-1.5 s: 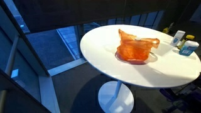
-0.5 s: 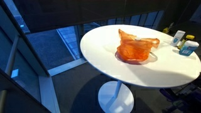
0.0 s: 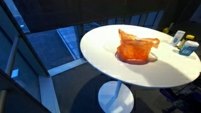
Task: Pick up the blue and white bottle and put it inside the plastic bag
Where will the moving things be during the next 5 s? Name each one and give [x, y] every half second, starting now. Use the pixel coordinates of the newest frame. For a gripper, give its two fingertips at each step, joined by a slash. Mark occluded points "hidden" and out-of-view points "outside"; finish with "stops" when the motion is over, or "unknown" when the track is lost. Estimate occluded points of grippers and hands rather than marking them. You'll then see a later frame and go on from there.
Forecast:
gripper: outside outside/[200, 14] [200, 22]/[188, 25] [200, 23]/[188, 26] [200, 26]/[186, 29] outside/[186, 32] outside/[187, 36] [199, 41]/[184, 41] outside/[185, 43] outside/[185, 45] [196, 47]/[184, 47]

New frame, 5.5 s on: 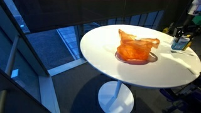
blue and white bottle: [180, 43] [171, 34] [163, 28] [156, 29] [151, 33] [151, 33] [149, 34] [143, 38] [136, 42] [133, 44] [132, 46]
gripper: [187, 42]/[177, 43] [178, 33]/[168, 34] [170, 26]/[161, 28] [162, 27]/[154, 29] [158, 30]/[149, 32] [158, 31]/[149, 33] [156, 31]/[148, 33] [151, 36]/[143, 39] [143, 37]/[135, 40] [136, 39]/[129, 42] [135, 41]/[128, 43]

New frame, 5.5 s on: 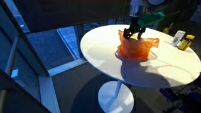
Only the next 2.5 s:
gripper: [138, 39]/[128, 43] [138, 37]/[128, 41] [139, 31]/[128, 35] [146, 23]/[134, 26] [156, 14]/[144, 16] [168, 4]/[157, 5]

